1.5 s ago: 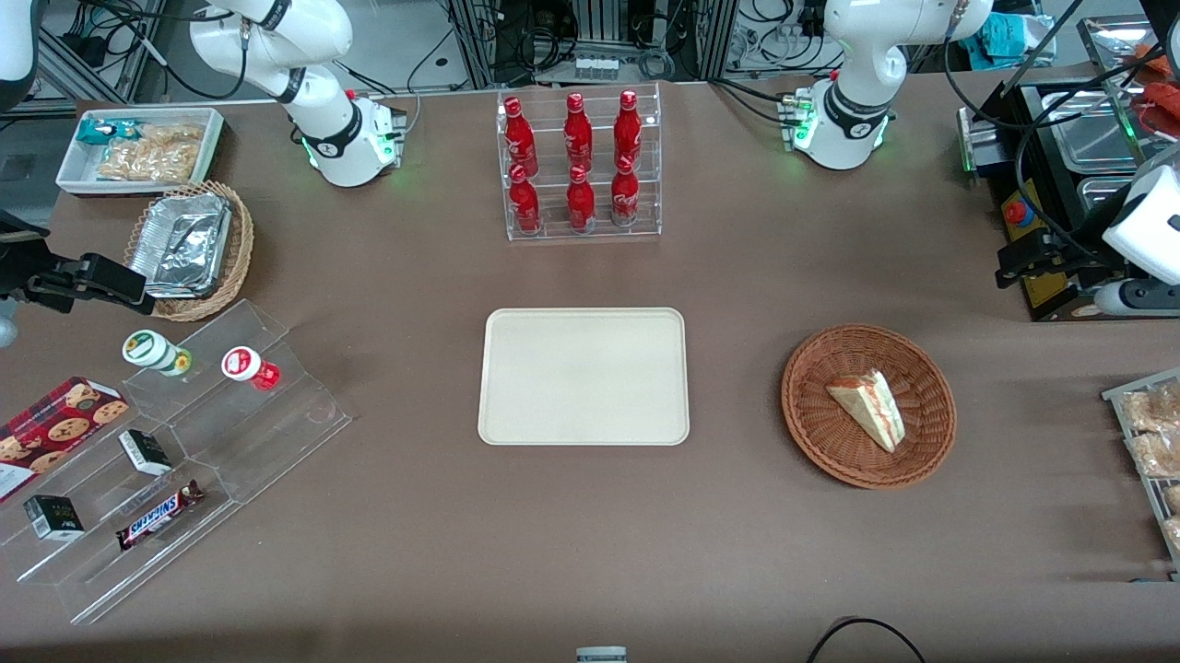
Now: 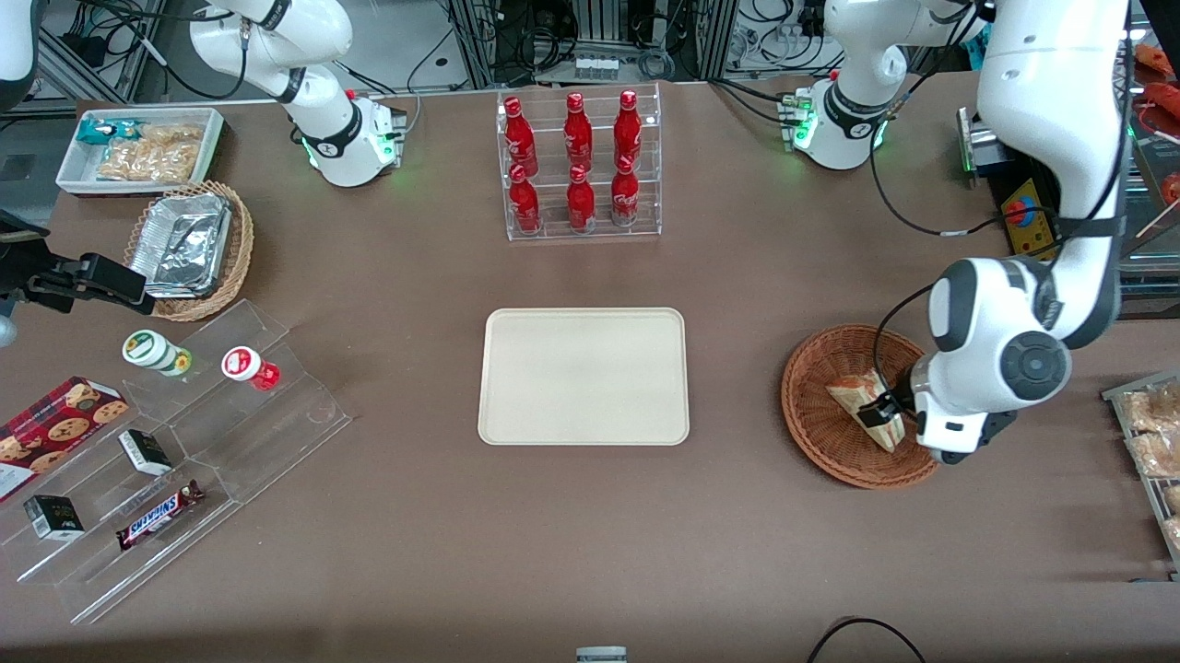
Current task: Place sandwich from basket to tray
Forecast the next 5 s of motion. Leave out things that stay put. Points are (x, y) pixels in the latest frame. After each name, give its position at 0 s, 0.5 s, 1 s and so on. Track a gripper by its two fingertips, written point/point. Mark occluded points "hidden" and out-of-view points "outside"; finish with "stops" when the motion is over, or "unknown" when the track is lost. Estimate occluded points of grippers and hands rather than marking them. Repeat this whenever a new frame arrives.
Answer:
wrapped triangular sandwich: (868, 407) (868, 407) (844, 410) (748, 394) (651, 378) (573, 365) stops
gripper: (866, 410)/(908, 380) (853, 413)/(886, 384) (836, 404)/(851, 394) (713, 365)/(733, 359) (606, 359)/(624, 357) (567, 353)/(586, 353) (543, 357)/(592, 358) (659, 333)/(722, 328) (824, 301)/(892, 296) (918, 272)/(989, 265) (971, 258)/(1046, 249)

